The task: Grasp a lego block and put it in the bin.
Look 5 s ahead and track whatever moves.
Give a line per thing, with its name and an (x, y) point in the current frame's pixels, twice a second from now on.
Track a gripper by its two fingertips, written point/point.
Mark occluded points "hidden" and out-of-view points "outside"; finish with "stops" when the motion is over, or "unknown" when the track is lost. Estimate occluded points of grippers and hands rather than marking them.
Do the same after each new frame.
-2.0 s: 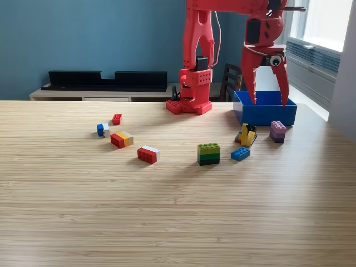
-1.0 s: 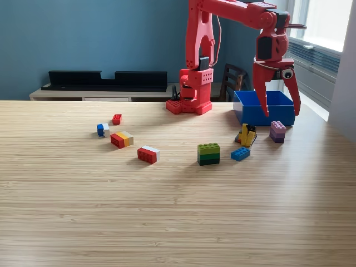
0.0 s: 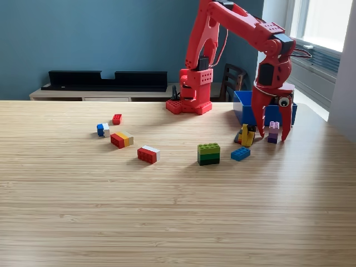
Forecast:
purple lego stack: (273, 132) (277, 123) (280, 101) (277, 93) (268, 97) (260, 102) hidden hidden hidden hidden hidden
gripper: (265, 139)/(278, 142) (274, 136)/(279, 138) (280, 108)/(285, 109) (272, 86)/(277, 87) (260, 86)/(264, 87) (261, 83)/(272, 84) (262, 86)/(268, 87) (249, 88)/(249, 88) (222, 88)/(222, 88) (219, 89)/(219, 89) (216, 90)/(216, 90)

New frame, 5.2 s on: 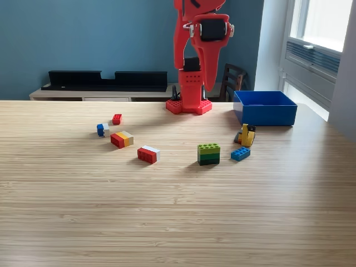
gripper: (211, 91)/(211, 91) (164, 91)/(164, 91) (92, 83)/(92, 83) (97, 93)/(89, 92) (127, 108)/(103, 114) (135, 111)/(114, 118) (134, 113)/(115, 119) (128, 112)/(110, 116) (126, 116)/(109, 120) (127, 119)/(112, 122) (125, 120)/(111, 122)

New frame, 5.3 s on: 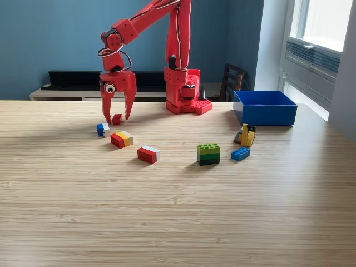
small red lego brick: (117, 119) (121, 119) (121, 103) (157, 92) (231, 88) (269, 83) hidden hidden hidden hidden hidden
gripper: (125, 122)/(113, 124) (123, 122)/(119, 123) (125, 110)/(120, 111) (146, 93)/(142, 93) (246, 93)/(248, 94) (270, 85)/(274, 86) (270, 83)/(279, 84) (269, 85)/(288, 89) (239, 89)/(239, 89) (217, 91)/(217, 91) (216, 91)/(216, 91)

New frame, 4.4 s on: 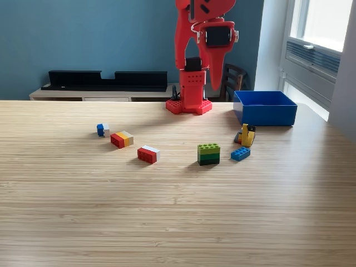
red, yellow and tan lego stack: (122, 140) (122, 140) (122, 140) (122, 140) (122, 140) (122, 140) (122, 140) (123, 139) (123, 139) (122, 139) (172, 121)
gripper: (217, 91)/(217, 91) (216, 91)/(216, 91) (217, 92)/(217, 92) (161, 105)/(161, 105) (125, 118)/(120, 118) (126, 120)/(101, 123) (127, 123)/(109, 125) (133, 133)/(116, 138) (129, 141)/(110, 148) (127, 142)/(116, 145) (136, 125)/(126, 130)

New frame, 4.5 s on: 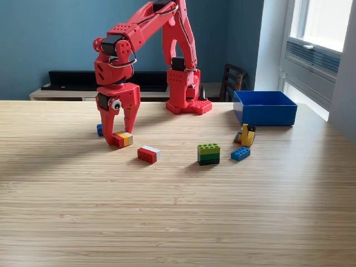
red, yellow and tan lego stack: (122, 139) (172, 121) (221, 103) (271, 85) (273, 96) (274, 106) stops
gripper: (127, 142)/(116, 145) (136, 125)/(126, 130) (196, 102)/(193, 105) (262, 90)/(269, 92) (264, 83)/(274, 84) (264, 82)/(290, 86) (267, 83)/(268, 83) (232, 87)/(232, 87) (231, 87)/(231, 87) (228, 93)/(228, 93) (152, 102)/(152, 102)

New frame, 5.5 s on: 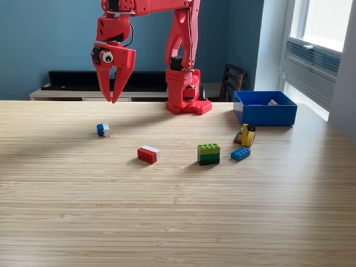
blue and white lego stack: (103, 130) (103, 130) (103, 130) (103, 130) (99, 131) (110, 151) (114, 161) stops
gripper: (111, 103)/(111, 103) (110, 104)/(82, 102) (111, 111)/(89, 110) (108, 125)/(89, 128) (105, 128)/(97, 129) (105, 131)/(101, 131) (110, 132)/(107, 132) (109, 133)/(107, 134) (116, 131)/(113, 132) (119, 125)/(117, 126) (130, 115)/(128, 115)

